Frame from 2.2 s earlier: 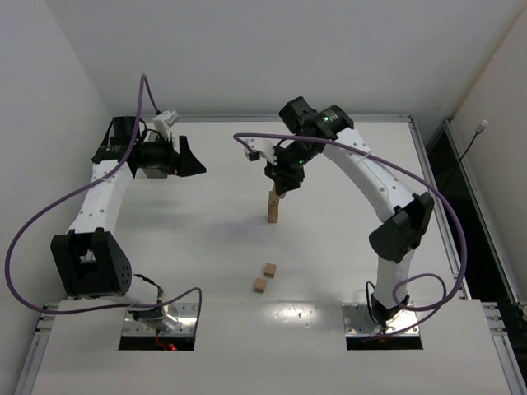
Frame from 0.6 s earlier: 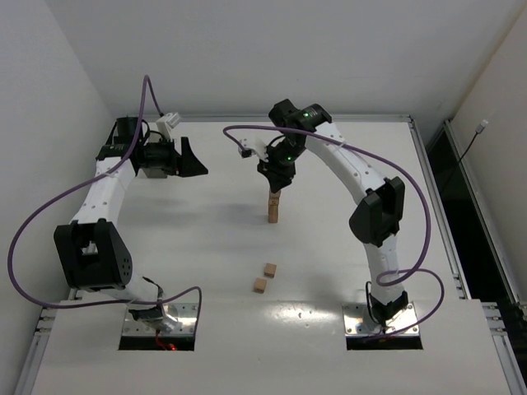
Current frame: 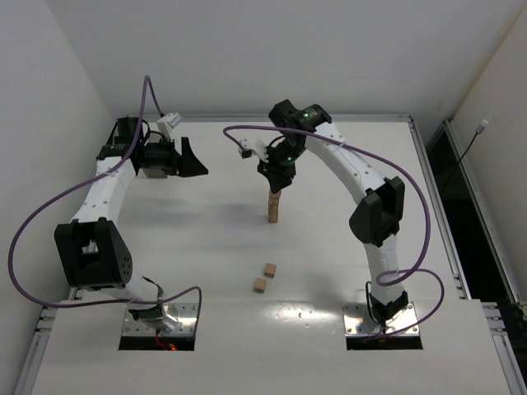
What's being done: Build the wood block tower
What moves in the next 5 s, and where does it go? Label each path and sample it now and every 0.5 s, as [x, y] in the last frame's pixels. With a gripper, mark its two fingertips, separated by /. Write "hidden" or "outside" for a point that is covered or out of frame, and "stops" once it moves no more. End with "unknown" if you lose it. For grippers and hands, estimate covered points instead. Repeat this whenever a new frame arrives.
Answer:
wooden cube block: [270, 270] [270, 270] [270, 270] [270, 270] hidden hidden hidden hidden [273, 268] [285, 227] [274, 185]
robot's left gripper: [196, 168]/[208, 171] [196, 168]/[208, 171] [196, 169]/[207, 172] [230, 222]/[235, 242] [261, 269]/[258, 287] [273, 265]/[269, 279] [275, 267]/[271, 279] [275, 267]/[272, 276] [270, 270]/[270, 276] [290, 229]/[290, 234] [277, 182]/[279, 186]
robot's right gripper: [273, 191]/[272, 186] [272, 194]/[272, 185] [277, 196]/[277, 180] [354, 169]/[372, 148] [372, 197]/[393, 184] [370, 197]/[391, 185] [368, 198]/[388, 187] [368, 197]/[388, 187] [367, 197]/[385, 187] [363, 196]/[380, 186] [363, 196]/[379, 187]

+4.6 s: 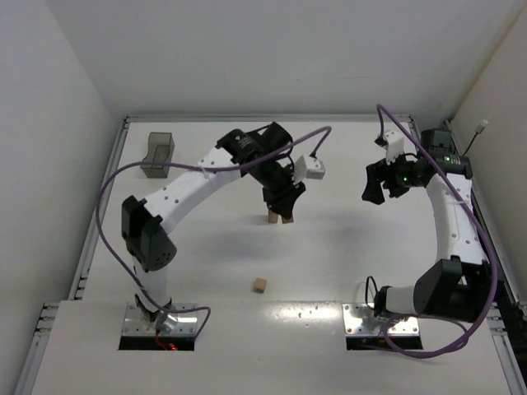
wooden cube block: [287, 217] [274, 183] [274, 179] [274, 182] stops
robot's left gripper: [289, 213]/[290, 217] [275, 181]/[278, 185] [275, 179]/[277, 184] [277, 178]/[278, 183] [279, 182]/[280, 187] stops

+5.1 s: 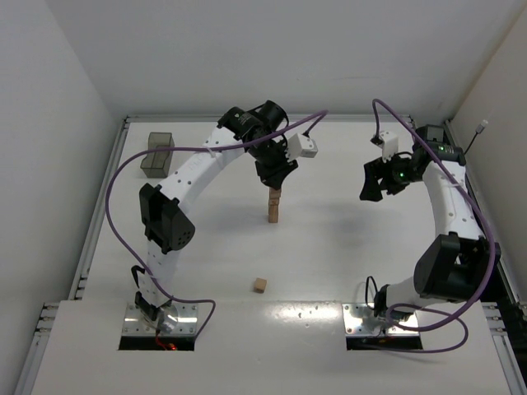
robot's left gripper: [279, 184]/[280, 189] [279, 183]/[280, 187] [278, 182]/[280, 187] [278, 179]/[280, 190] [273, 161]/[281, 179] [146, 138]/[178, 139] [123, 173]/[153, 163] [118, 172]/[149, 162] [118, 170]/[149, 160] [120, 170]/[151, 160] [122, 168]/[152, 159]
robot's right gripper: [361, 196]/[376, 188] [361, 196]/[376, 187] [361, 196]/[376, 188] [361, 196]/[375, 188] [360, 196]/[373, 188] [309, 263]/[308, 249] [267, 279]/[266, 265] [254, 291]/[255, 279] [255, 296]/[256, 286] [259, 296]/[259, 282] [262, 291]/[262, 285]

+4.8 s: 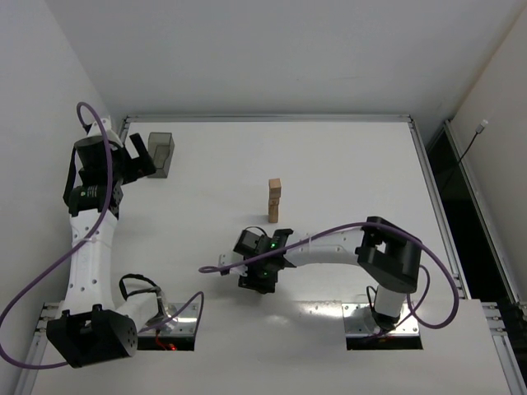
wooden cube block: hidden hidden [272, 239] [279, 175] [278, 167] [275, 170] [275, 175] [276, 179] stops
robot's left gripper: [122, 169]/[152, 160] [130, 174]/[159, 165] [155, 175]/[180, 174] [164, 164]/[187, 165] [170, 159]/[193, 162] stops
robot's right gripper: [262, 292]/[263, 284] [264, 286]/[264, 280] [276, 244]/[273, 237] [283, 177]/[282, 170] [282, 170]/[281, 164] [278, 174]/[278, 168] [278, 182]/[277, 176] [279, 182]/[278, 176] [279, 183]/[278, 176] [278, 184]/[277, 178] [279, 190]/[277, 173]

